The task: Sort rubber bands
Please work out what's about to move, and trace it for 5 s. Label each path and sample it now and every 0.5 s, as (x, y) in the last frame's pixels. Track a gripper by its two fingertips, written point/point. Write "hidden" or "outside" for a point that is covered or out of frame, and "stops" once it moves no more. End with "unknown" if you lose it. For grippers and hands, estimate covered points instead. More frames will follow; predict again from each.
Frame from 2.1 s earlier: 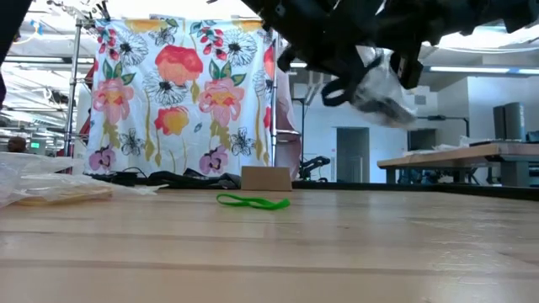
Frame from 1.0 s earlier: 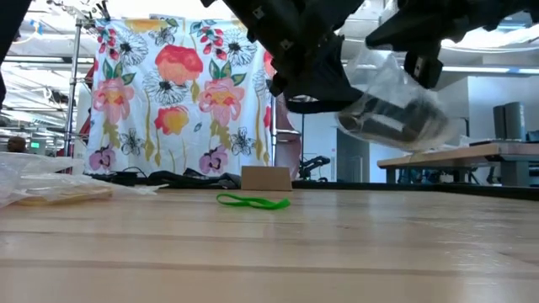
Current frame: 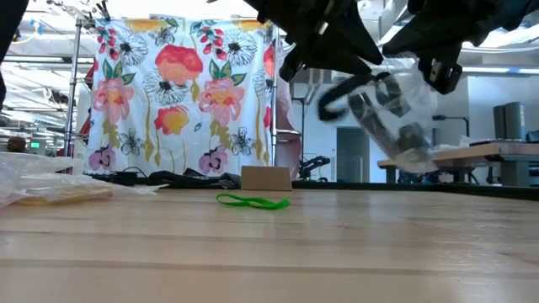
clear zipper bag: (396, 111) (399, 113) (402, 112) (407, 110) (405, 110) (399, 109) (398, 101) (396, 94) (407, 85) (415, 84) (410, 94)
black rubber band: (366, 95) (368, 88) (369, 86) (369, 82) (369, 72) (387, 41) (383, 55) (380, 69) (387, 75) (390, 78) (386, 73)
black rubber band: (389, 130) (395, 133) (401, 136) (407, 136) (402, 133) (400, 129) (402, 122) (404, 115) (415, 109) (424, 108) (412, 116)
robot's left gripper: (368, 72)/(378, 62) (332, 42)/(343, 27) (315, 80)/(329, 73) (332, 106)/(348, 98) (347, 79)/(348, 79) (372, 18)/(372, 18) (378, 41)/(378, 41) (382, 64)/(382, 64) (385, 78)/(385, 78) (386, 52)/(386, 52) (359, 59)/(369, 49)
robot's right gripper: (384, 51)/(384, 51) (385, 51)/(385, 51) (383, 47)/(383, 47) (383, 45)/(383, 45) (383, 44)/(383, 44) (383, 44)/(383, 44) (376, 37)/(376, 37) (369, 29)/(369, 29) (377, 23)/(377, 23) (392, 28)/(392, 28) (389, 28)/(389, 28)

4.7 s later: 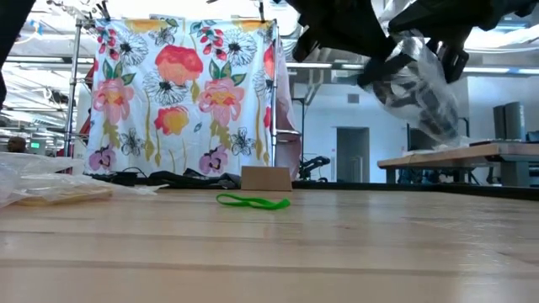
clear zipper bag: (417, 87) (405, 98) (397, 63) (377, 25) (375, 26) (372, 27) (370, 27) (368, 27) (372, 26) (382, 24) (389, 23)
black rubber band: (389, 78) (383, 70) (385, 39) (367, 5) (366, 6) (365, 6) (363, 6) (362, 6) (366, 7) (376, 8) (385, 8)
black rubber band: (427, 109) (403, 120) (393, 83) (376, 35) (373, 38) (371, 40) (370, 41) (369, 39) (373, 39) (383, 39) (391, 38)
robot's left gripper: (384, 54)/(386, 53) (346, 16)/(354, 3) outside outside outside outside outside outside outside outside outside
robot's right gripper: (389, 28)/(389, 28) (386, 29)/(386, 29) outside outside outside outside outside outside outside outside outside

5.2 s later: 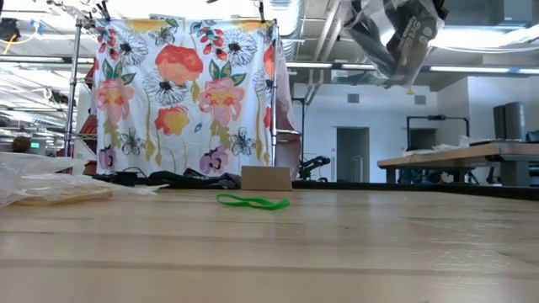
clear zipper bag: (392, 22) (407, 19) (408, 14) (394, 12) (377, 11) (381, 16) (423, 16) (443, 8) (437, 2) (430, 2) (422, 10)
black rubber band: (389, 8) (405, 8) (408, 7) (394, 6) (376, 5) (377, 3) (411, 11) hidden hidden hidden hidden
black rubber band: (393, 38) (406, 36) (408, 32) (394, 29) (377, 26) (379, 34) (422, 37) (441, 24) (432, 9) (422, 10) (416, 21)
robot's left gripper: outside outside outside (391, 2)/outside outside outside outside outside outside outside outside

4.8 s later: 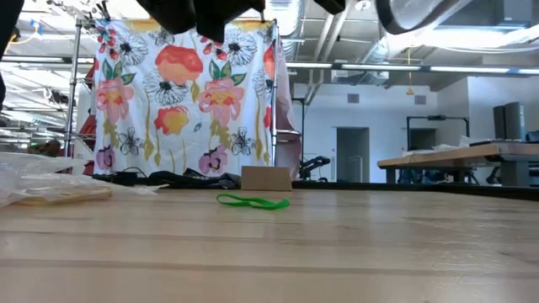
clear zipper bag: (425, 2) (418, 24) (410, 46) (391, 67) (326, 87) (323, 88) (329, 85) (320, 91) stops
black rubber band: hidden hidden hidden (359, 42) (300, 63) (299, 61) (310, 59) (301, 66) stops
black rubber band: (417, 10) (414, 37) (411, 63) (394, 88) (320, 109) (312, 105) (318, 101) (309, 108) stops
robot's left gripper: outside outside outside (355, 0)/(355, 0) (305, 14)/(305, 14) (311, 10)/(311, 10) (322, 5)/(322, 5) (314, 14)/(314, 14) (314, 14)/(314, 14) (314, 14)/(314, 14) (315, 10)/(315, 10)
robot's right gripper: outside outside outside outside/(409, 42) (363, 30)/(359, 55) outside outside/(308, 5) outside/(310, 7) (314, 4)/(313, 7) outside/(313, 9) (314, 6)/(314, 6)

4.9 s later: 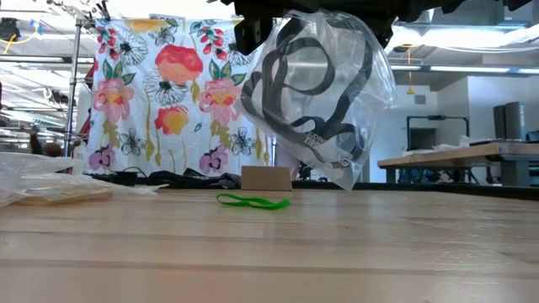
clear zipper bag: (318, 94) (319, 97) (320, 100) (315, 101) (305, 101) (308, 98) (314, 94) (320, 91) (326, 95) (334, 102) (334, 103)
black rubber band: (297, 67) (303, 72) (308, 76) (308, 80) (304, 83) (307, 79) (313, 73) (317, 68) (325, 74) (334, 85) (334, 89)
black rubber band: (307, 109) (307, 114) (308, 119) (305, 121) (299, 123) (302, 119) (307, 114) (312, 110) (320, 117) (329, 126) (329, 128)
robot's left gripper: (314, 12)/(314, 12) (313, 23)/(316, 5) (313, 19)/outside (310, 11)/(310, 10) (303, 20)/(303, 20) (310, 11)/(310, 11) outside outside (316, 4)/outside (318, 3)/outside (319, 4)/outside
robot's right gripper: (314, 6)/(314, 7) (318, 7)/(318, 7) outside outside/(322, 3) outside outside outside outside outside outside (320, 1)/(319, 3)

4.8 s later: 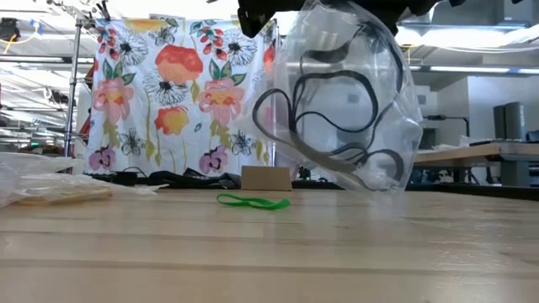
clear zipper bag: (334, 103) (334, 104) (334, 106) (337, 109) (352, 118) (355, 121) (356, 121) (356, 122) (353, 122) (348, 125) (350, 128)
black rubber band: (334, 88) (334, 91) (334, 93) (337, 98) (351, 110) (355, 114) (356, 115) (356, 115) (357, 114) (352, 113) (352, 111)
black rubber band: (329, 128) (330, 129) (330, 130) (333, 133) (349, 141) (352, 144) (352, 144) (352, 144) (351, 143) (342, 142) (340, 141)
robot's left gripper: (317, 5)/outside outside outside (318, 2)/(318, 2) (314, 6)/(314, 6) (314, 20)/(316, 8) (322, 67)/(328, 45) (327, 49)/(332, 21) (328, 38)/(328, 37) stops
robot's right gripper: outside (318, 5)/(318, 6) (319, 6)/(318, 7) (321, 13)/(320, 15) (325, 27)/(325, 29) (324, 23)/(324, 25) (324, 23)/(324, 25) (325, 23)/(325, 26) (326, 24)/(326, 27) (334, 36)/(333, 38) (340, 39)/(339, 41)

